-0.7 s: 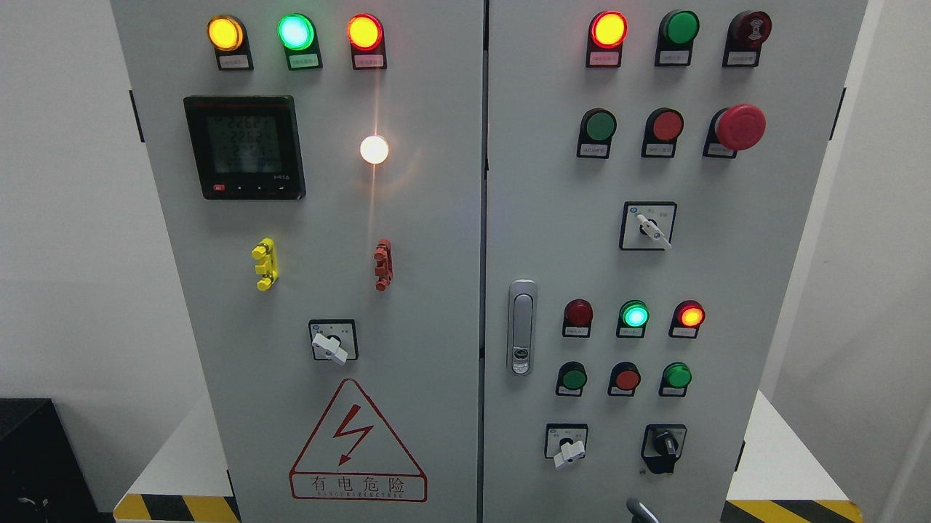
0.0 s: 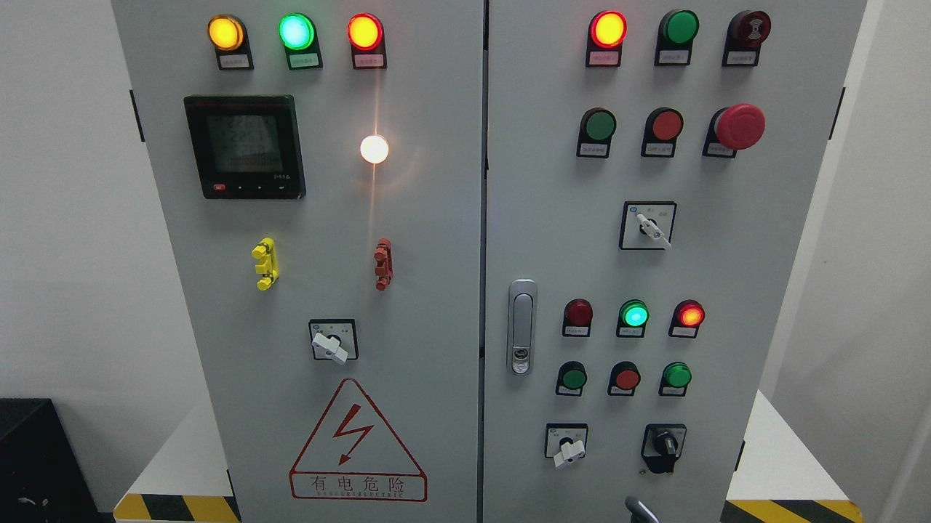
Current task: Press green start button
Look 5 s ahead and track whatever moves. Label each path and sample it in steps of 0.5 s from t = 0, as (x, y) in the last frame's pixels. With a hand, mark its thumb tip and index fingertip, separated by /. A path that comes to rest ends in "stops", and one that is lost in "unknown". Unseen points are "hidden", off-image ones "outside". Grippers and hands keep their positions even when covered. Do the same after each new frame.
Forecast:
grey robot hand: (599, 522)/(630, 501) (595, 522)/(629, 478) (590, 522)/(629, 455) (585, 522)/(628, 431) (571, 502)/(613, 411) (566, 478)/(603, 393) (560, 466)/(594, 386) (550, 465)/(581, 382) (541, 465)/(571, 381) stops

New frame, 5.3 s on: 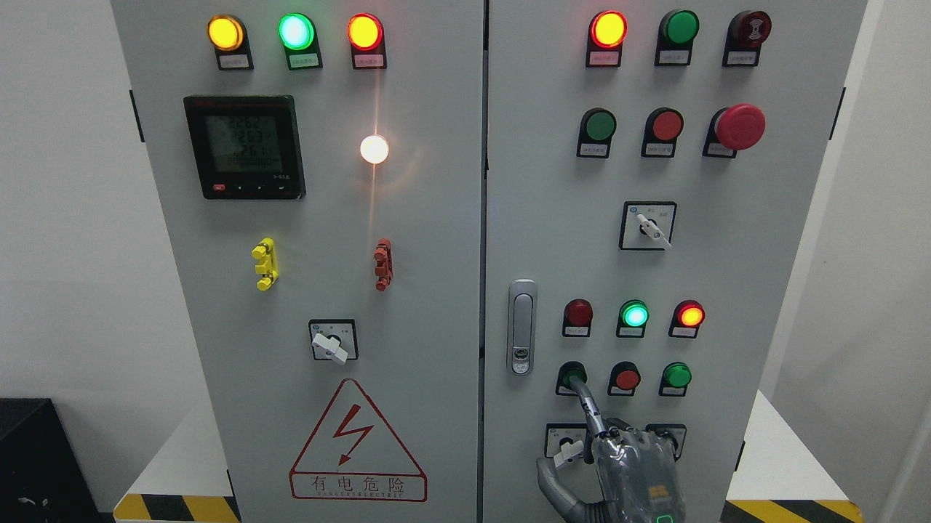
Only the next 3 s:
grey robot hand: (544, 459)/(573, 379) (544, 456)/(575, 378) (546, 457)/(576, 378) (554, 459)/(582, 380) (572, 477)/(605, 398) (600, 495)/(640, 414) (614, 518)/(646, 429)

